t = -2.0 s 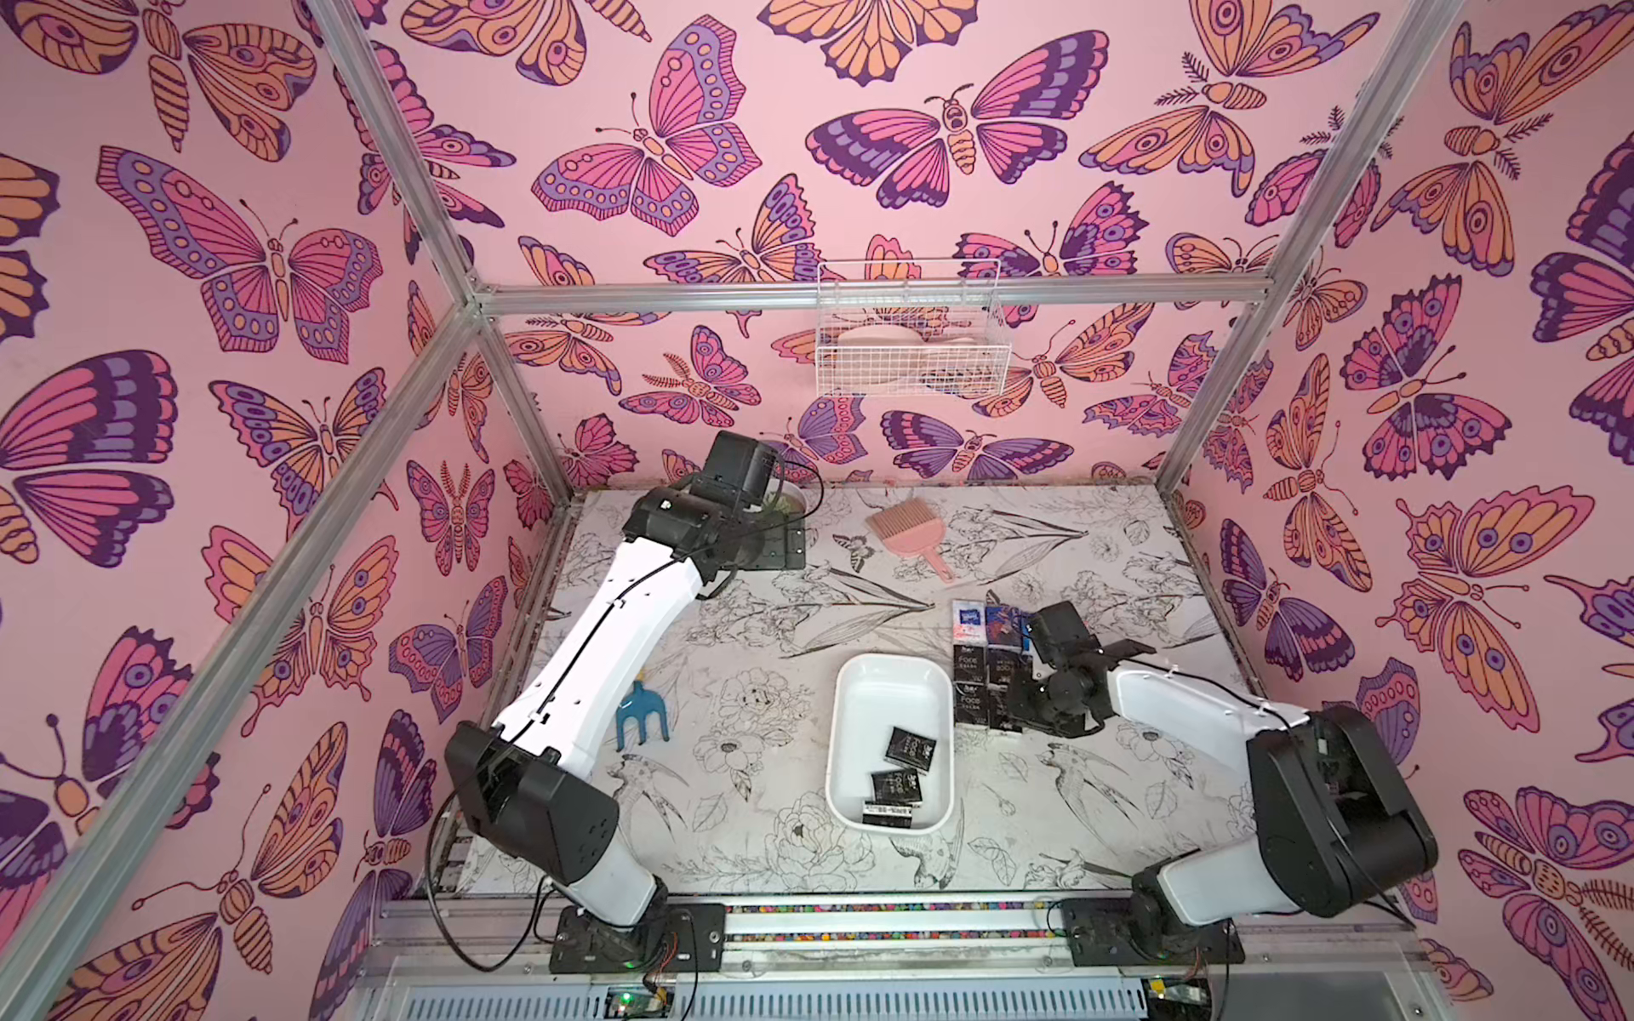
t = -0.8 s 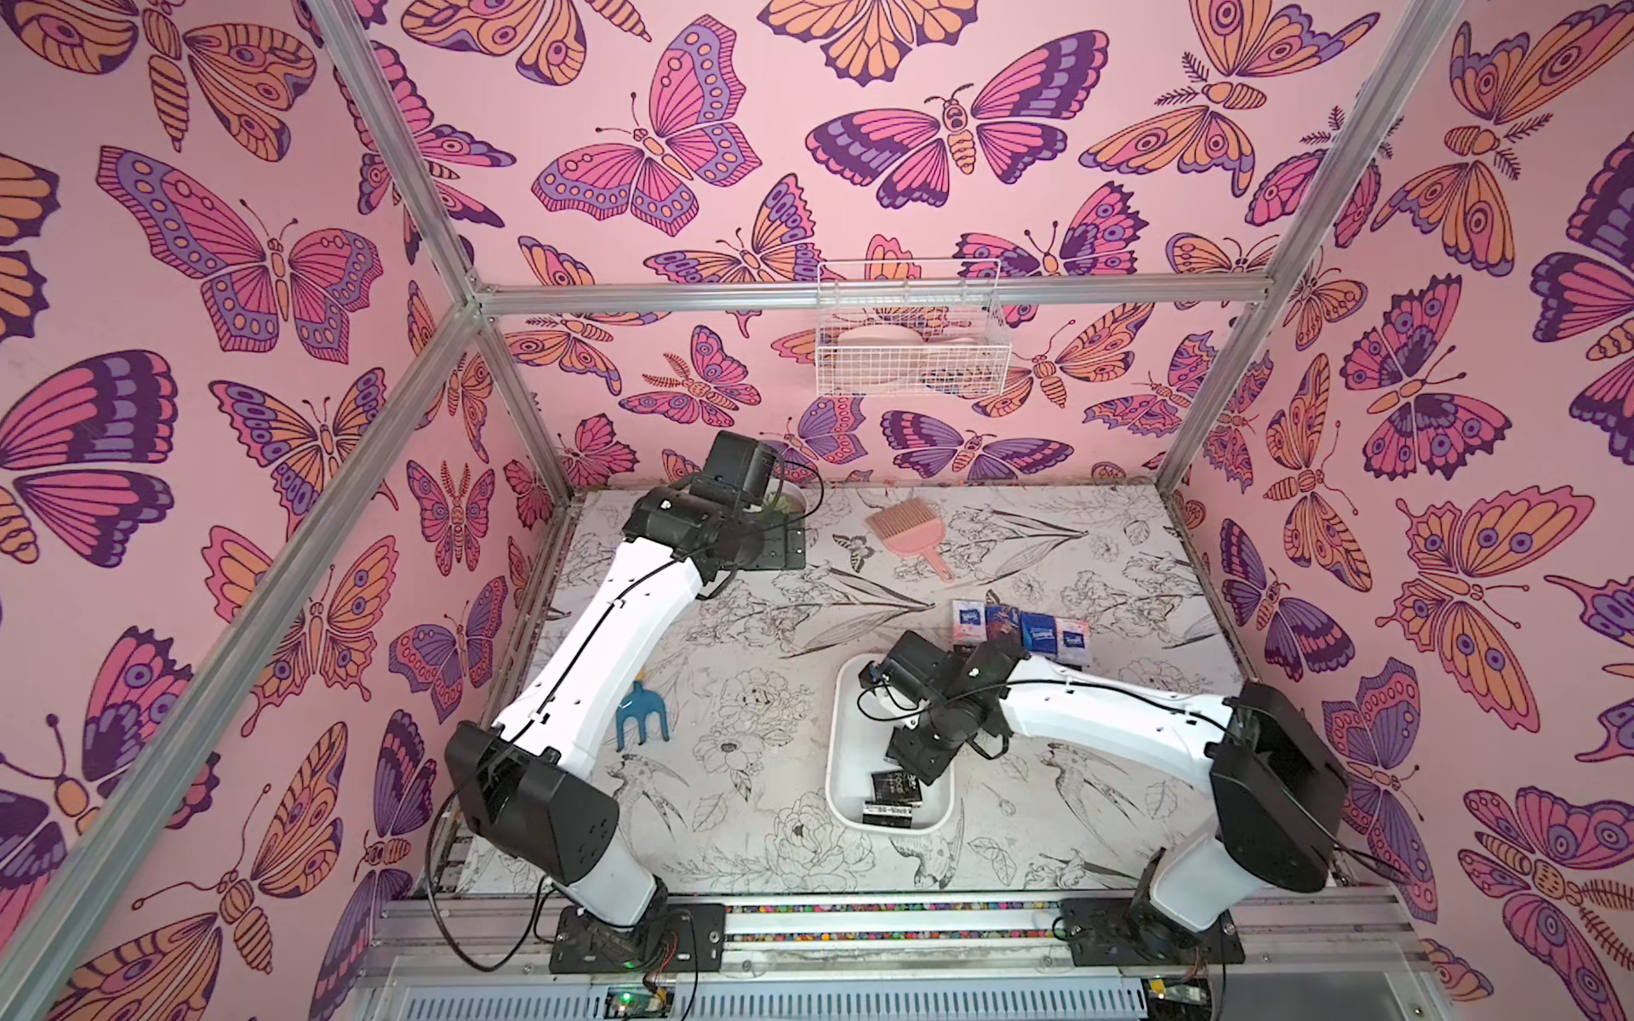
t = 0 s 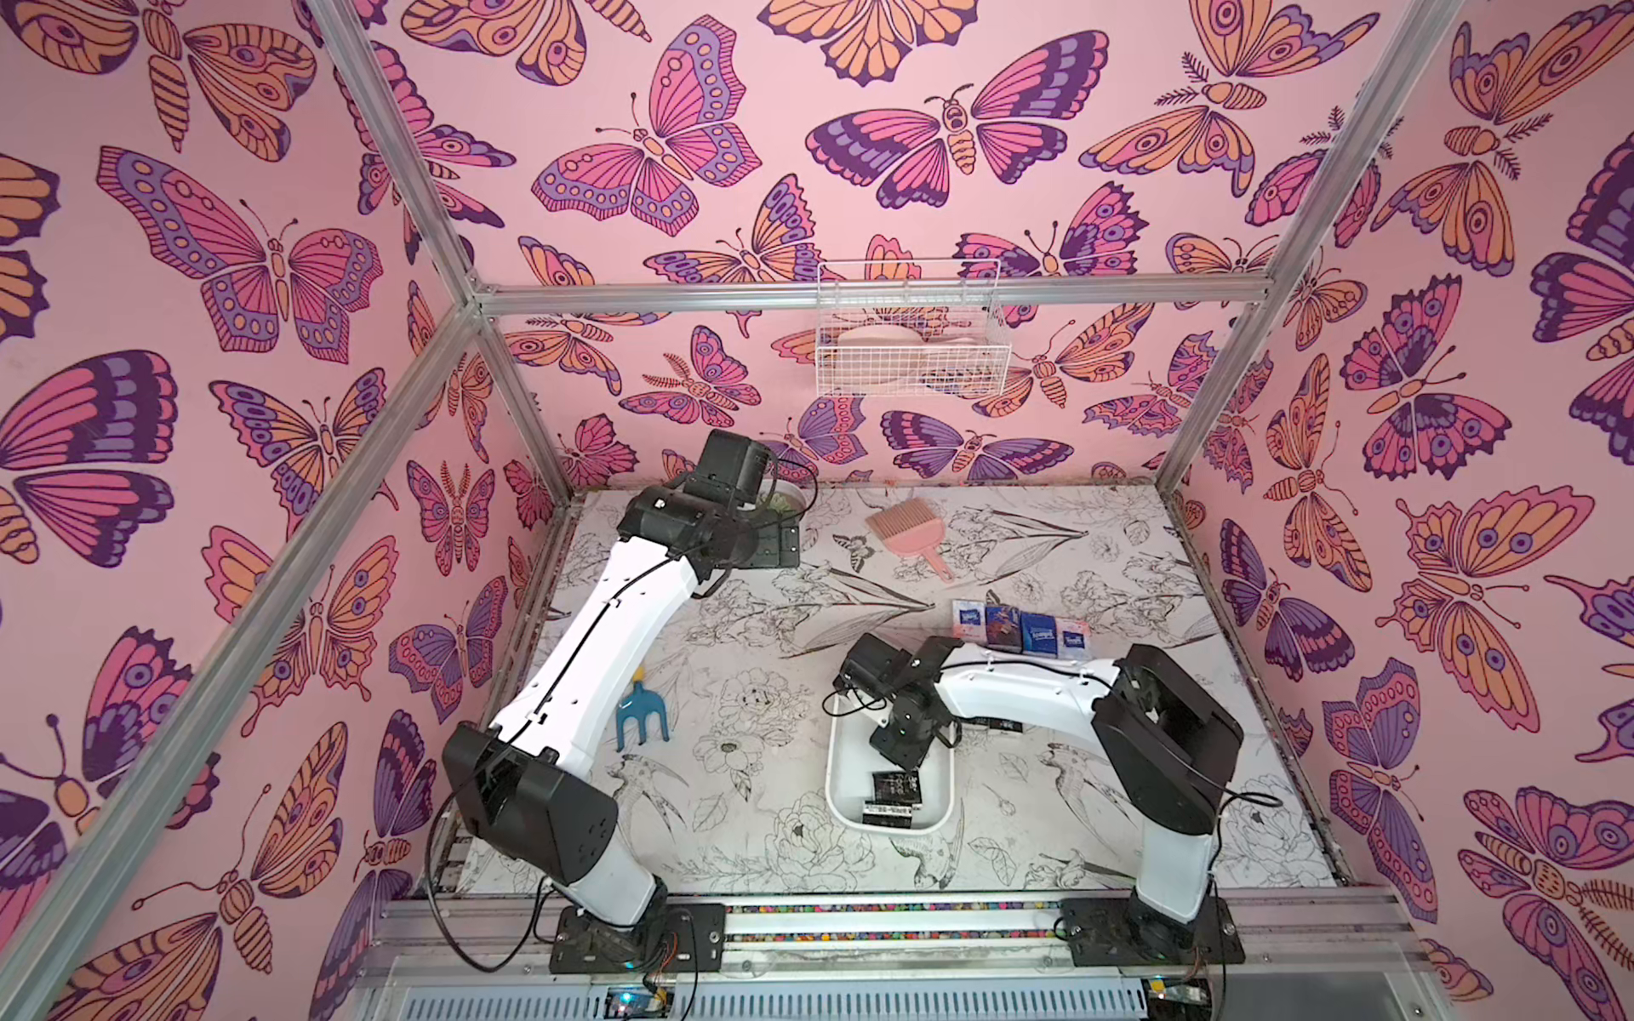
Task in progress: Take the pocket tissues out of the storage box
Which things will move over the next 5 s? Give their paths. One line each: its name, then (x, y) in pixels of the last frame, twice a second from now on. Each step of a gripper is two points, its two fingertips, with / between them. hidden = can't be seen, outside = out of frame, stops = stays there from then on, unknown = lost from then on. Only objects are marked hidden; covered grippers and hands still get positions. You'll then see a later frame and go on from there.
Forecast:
white storage box: (891, 743) (891, 743) (891, 743) (891, 743) (891, 743) (891, 743) (891, 743) (891, 743) (891, 743) (889, 743) (855, 709)
black tissue pack: (899, 748) (940, 671) (984, 698) (1029, 724) (1047, 735) (1046, 733) (1042, 722) stops
black tissue pack: (896, 786) (896, 786) (896, 786) (896, 786) (896, 786) (896, 786) (896, 786) (896, 786) (896, 786) (894, 786) (867, 750)
black tissue pack: (886, 814) (886, 814) (886, 814) (886, 814) (886, 814) (886, 814) (886, 814) (886, 814) (886, 814) (886, 814) (864, 776)
right gripper: (909, 763)/(873, 740) (945, 687)/(922, 664) (987, 709)/(973, 684) (1030, 731)/(1024, 704) (1046, 739)/(1044, 712) (1044, 735)/(1044, 710) (1044, 721)/(1041, 697) (1043, 706)/(1037, 682) (1005, 708)/(998, 686) (939, 723)/(934, 694) (894, 682)/(887, 651)

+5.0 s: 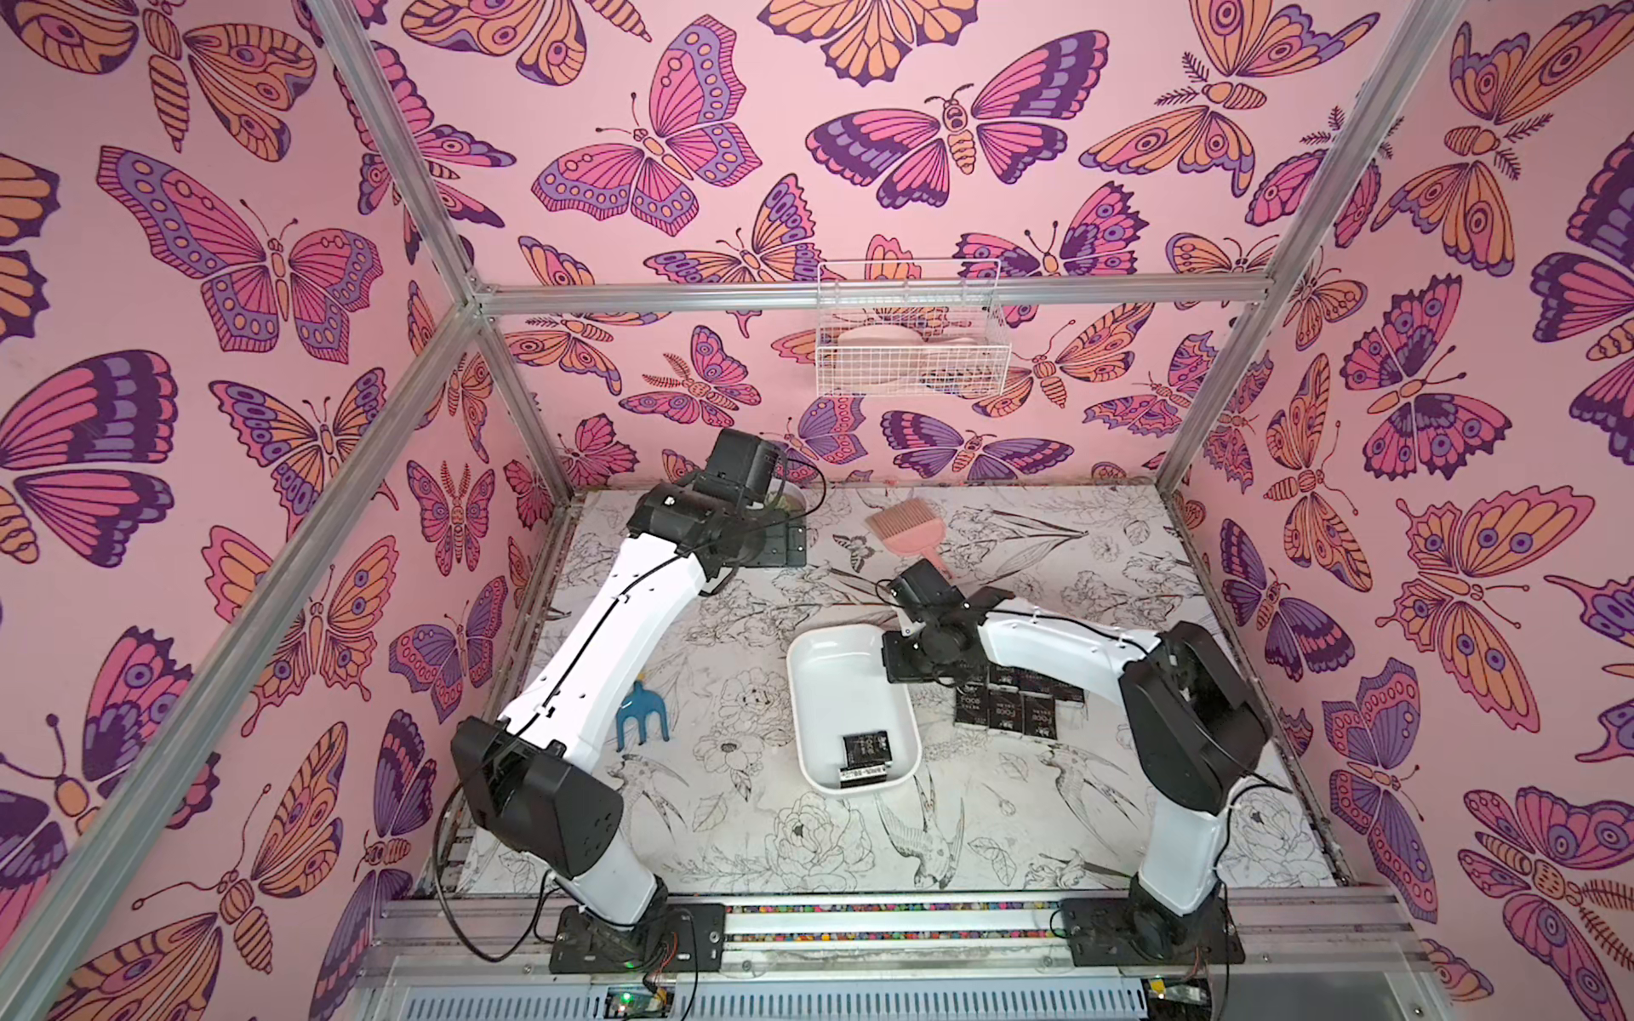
black tissue pack: (866, 748) (864, 743) (863, 740) (860, 739) hidden hidden hidden hidden hidden (850, 679) (850, 679)
black tissue pack: (863, 773) (863, 768) (863, 766) (860, 763) (849, 741) (844, 727) (847, 732) (846, 728) (873, 688) (992, 673) (1089, 712)
left gripper: (804, 562)/(804, 518) (786, 560)/(784, 515) (775, 560)/(772, 514) (774, 562)/(771, 516) (774, 562)/(771, 517) (772, 562)/(771, 518) (771, 562)/(769, 516) (769, 562)/(767, 516) (768, 562)/(766, 516) (772, 557)/(770, 511) (781, 548)/(778, 502)
right gripper: (891, 679)/(883, 648) (889, 702)/(867, 678) (882, 741)/(852, 722) (869, 767)/(840, 752) (854, 734)/(826, 717) (857, 736)/(826, 716) (863, 757)/(828, 736) (858, 747)/(824, 730) (882, 706)/(852, 683) (995, 691)/(980, 662) (1088, 728)/(1085, 698)

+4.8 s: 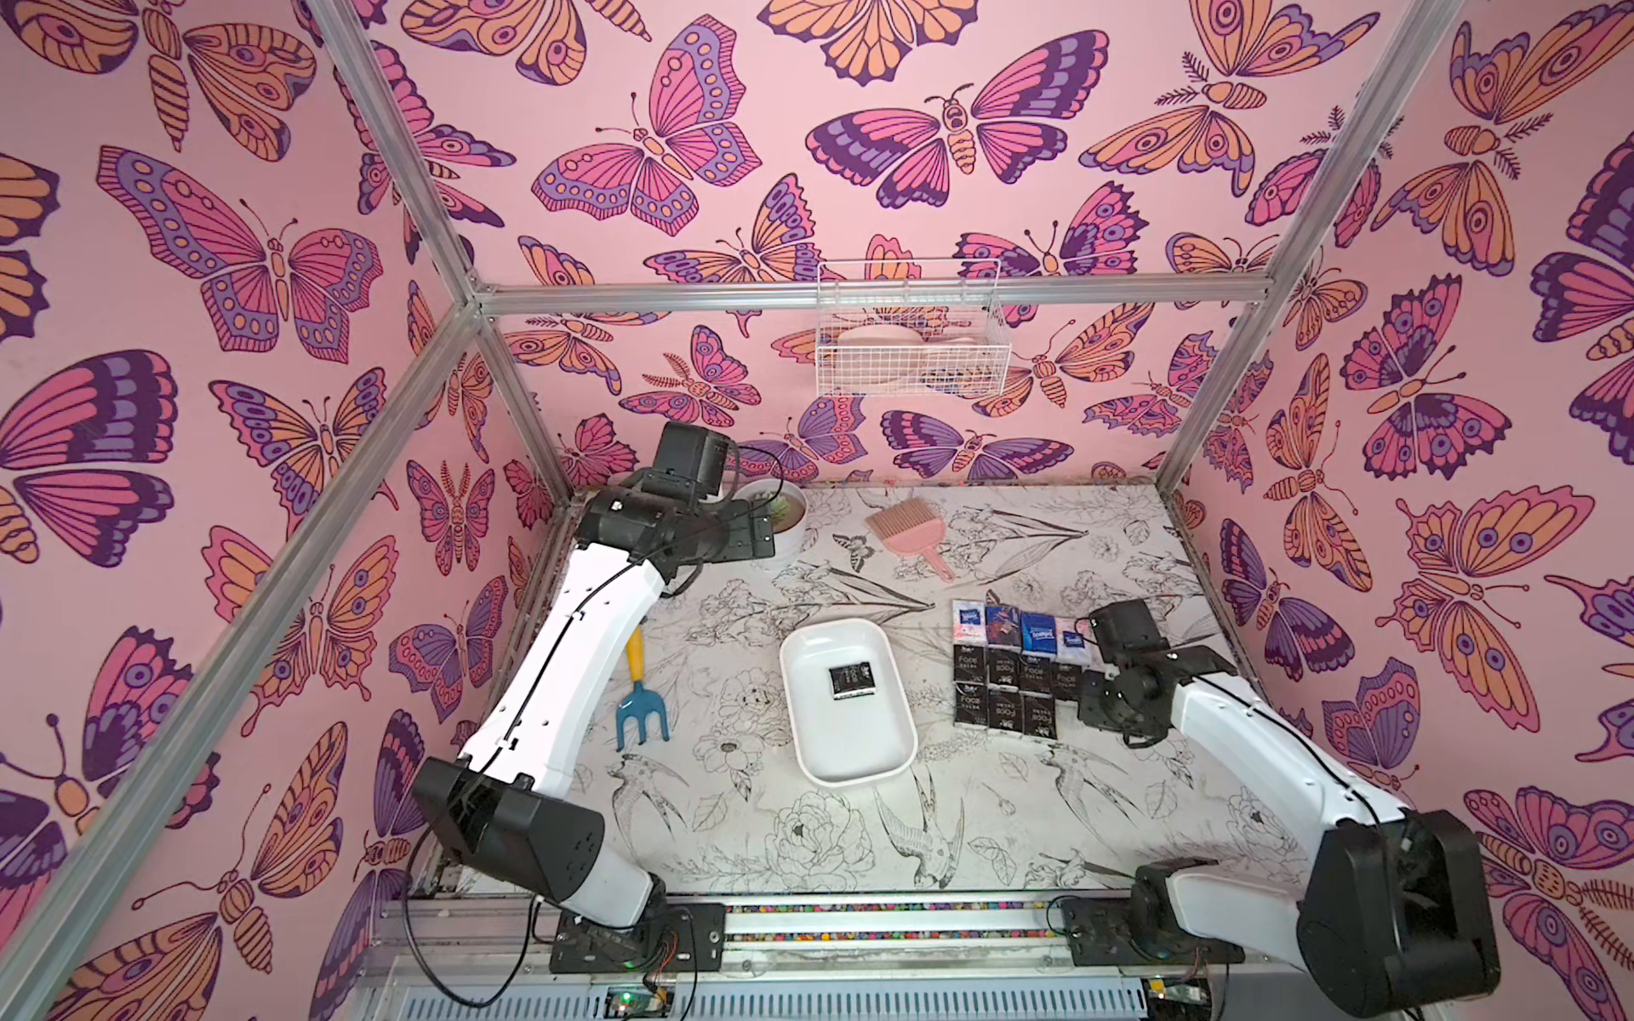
black tissue pack: (850, 679) (850, 679) (850, 679) (850, 679) (850, 679) (850, 679) (850, 679) (856, 687) (860, 690) (920, 659) (1031, 607)
right gripper: (1090, 720)/(1088, 692) (1085, 737)/(1083, 706) (1079, 721)/(1076, 694) (1077, 724)/(1075, 699) (1077, 723)/(1075, 698) (1054, 702)/(1052, 674) (946, 696)/(927, 668) (872, 711)/(838, 692) (874, 707)/(840, 695) (927, 673)/(902, 655) (1029, 623)/(1019, 592)

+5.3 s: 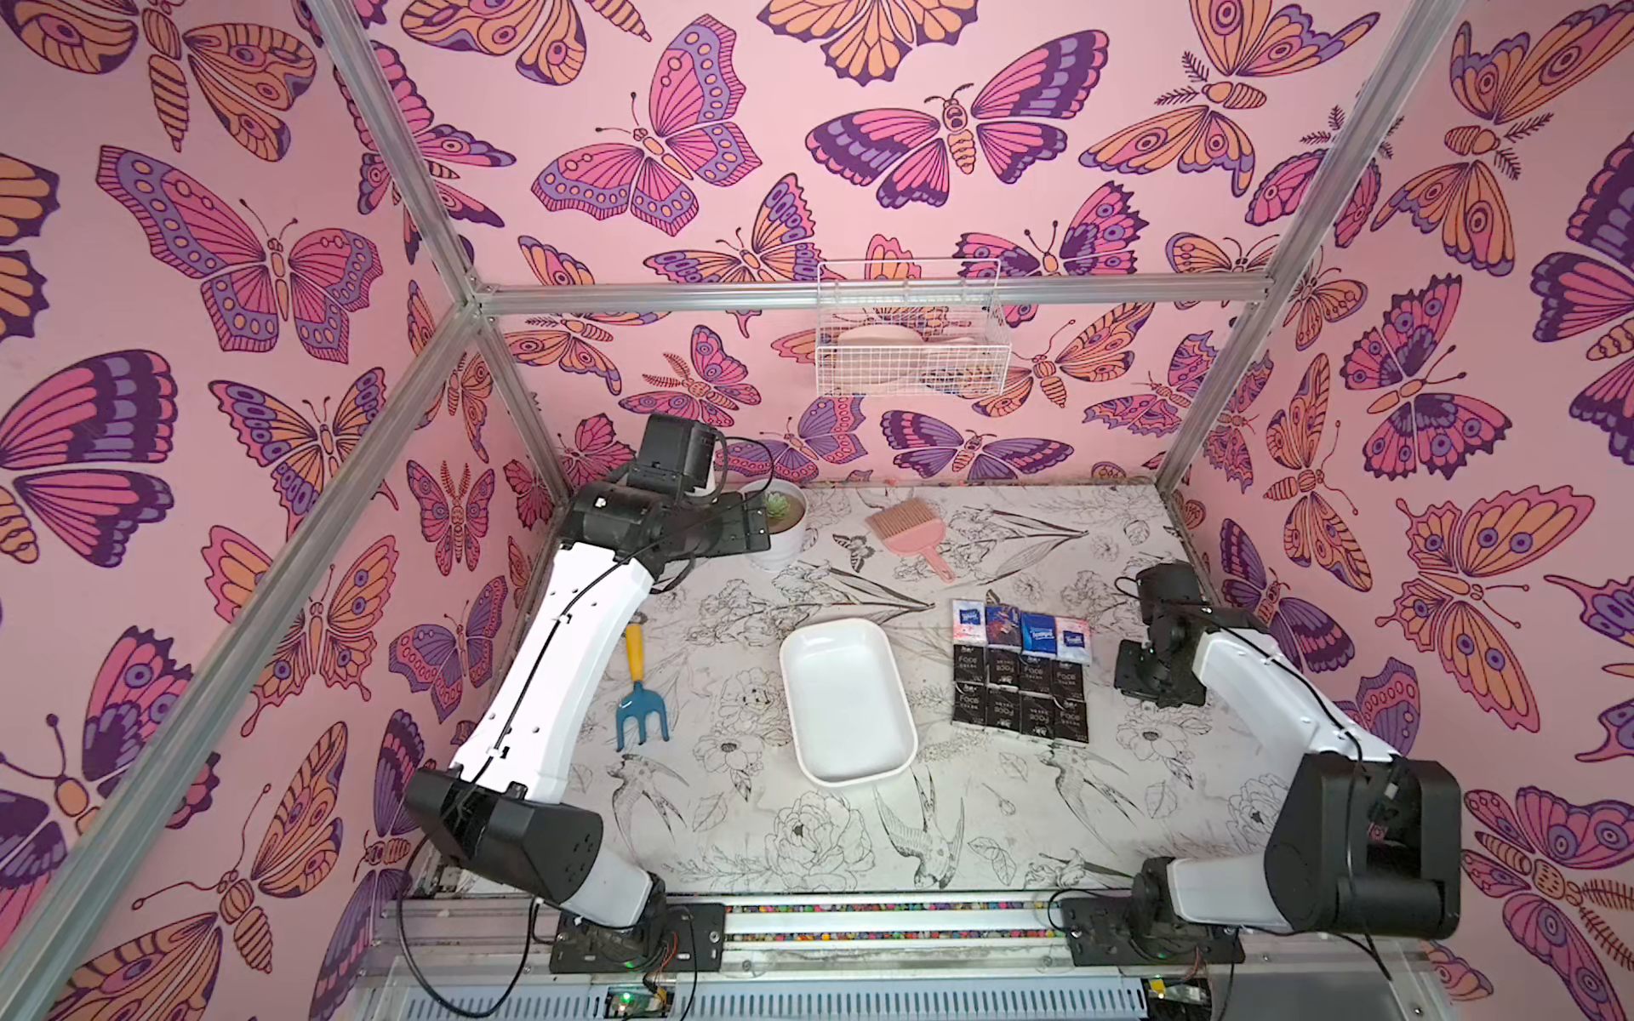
black tissue pack: (1128, 671) (1127, 704) (1128, 715) (1130, 715) (1127, 713) (1108, 712) (1106, 712) (1104, 698) (1102, 686) stops
right gripper: (1123, 687)/(1126, 656) (1112, 689)/(1111, 654) (1103, 687)/(1106, 653) (1134, 689)/(1144, 657) (1131, 687)/(1144, 656) (1124, 684)/(1137, 654) (1115, 697)/(1127, 667) (1108, 691)/(1121, 659) (1106, 683)/(1118, 651) (1106, 679)/(1118, 648) (1083, 645)/(1098, 616)

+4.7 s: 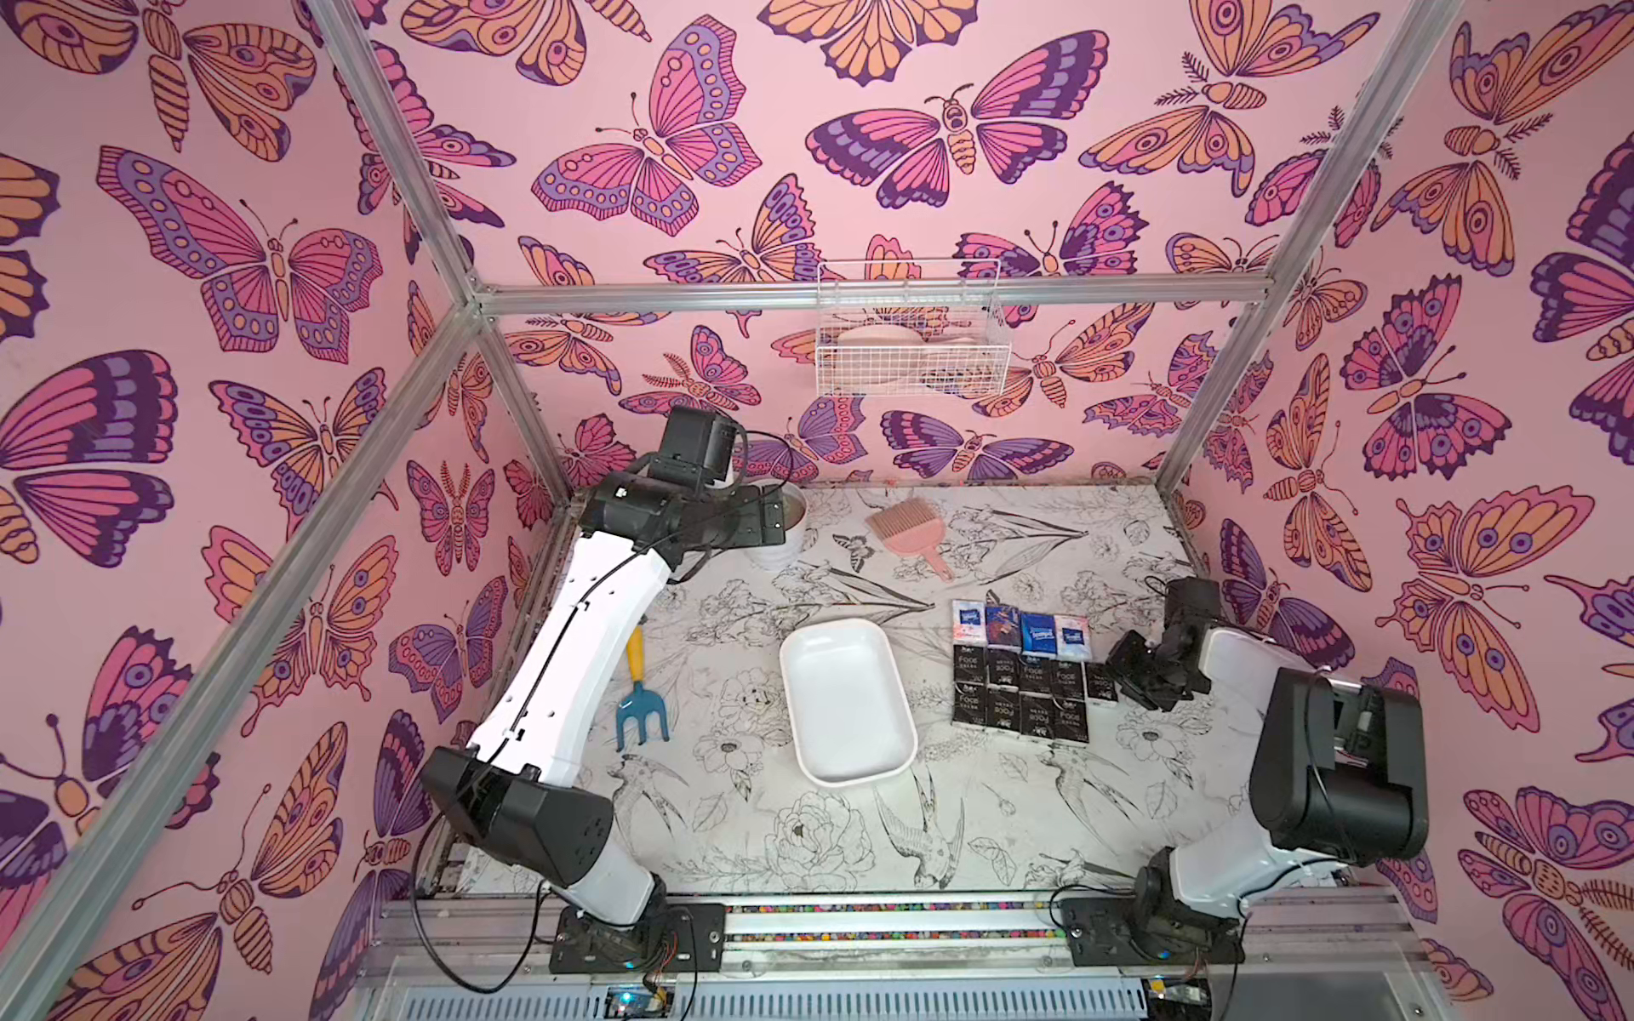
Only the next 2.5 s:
left gripper: (784, 539)/(781, 488) (784, 551)/(781, 505) (728, 613)/(720, 572) (715, 625)/(615, 628) (712, 634)/(612, 638) (710, 641)/(610, 646)
right gripper: (1106, 679)/(1118, 648) (1072, 628)/(1088, 600) (1072, 656)/(1085, 628) stops

